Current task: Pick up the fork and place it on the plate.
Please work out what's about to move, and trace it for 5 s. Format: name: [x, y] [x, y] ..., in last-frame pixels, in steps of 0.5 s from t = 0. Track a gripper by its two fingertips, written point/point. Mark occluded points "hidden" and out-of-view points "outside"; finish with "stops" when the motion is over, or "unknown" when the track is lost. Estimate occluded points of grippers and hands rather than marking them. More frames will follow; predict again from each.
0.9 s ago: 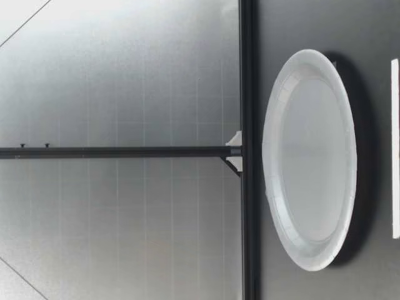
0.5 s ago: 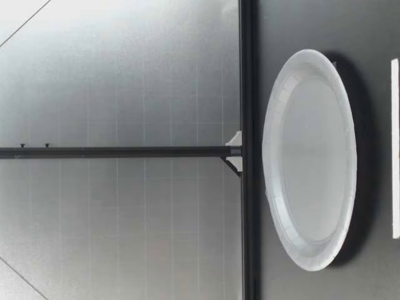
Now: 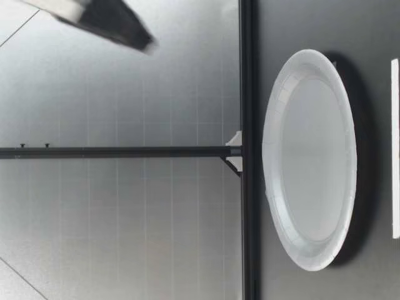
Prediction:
robot's right gripper: [107, 28]/[140, 43] [346, 141]/[324, 134] outside/[398, 136] outside outside outside [172, 255]/[168, 253] outside outside outside outside

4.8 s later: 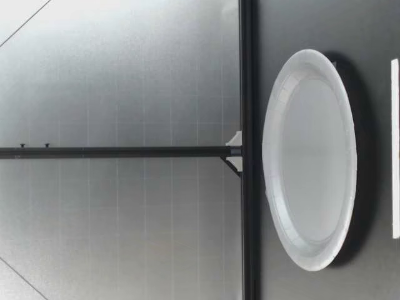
white plastic fork: hidden hidden [100, 287] [192, 290] [284, 284] [334, 269] [337, 270] [341, 266] [344, 262] stops
robot's left gripper: outside outside outside outside outside outside outside outside outside outside [128, 262]/[120, 286]
robot's right gripper: outside outside outside/[11, 199] [44, 65]/[79, 88] [92, 90]/[118, 108] [101, 95]/[127, 112] [105, 95]/[133, 113] [114, 97]/[141, 115] [116, 97]/[142, 115] [105, 100]/[133, 121] [115, 122]/[130, 140]

